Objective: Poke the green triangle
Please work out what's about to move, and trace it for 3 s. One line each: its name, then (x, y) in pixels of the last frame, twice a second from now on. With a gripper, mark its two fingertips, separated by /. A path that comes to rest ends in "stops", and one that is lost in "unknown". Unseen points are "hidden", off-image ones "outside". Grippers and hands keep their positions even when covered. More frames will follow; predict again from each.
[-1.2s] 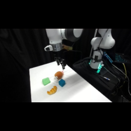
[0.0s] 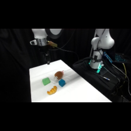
robot gripper: (48, 64)/(49, 64) (44, 68)/(45, 68) (41, 71)/(41, 71) (41, 75)/(42, 75) (44, 79)/(44, 80) (44, 80)/(44, 80) (41, 77)/(42, 77)

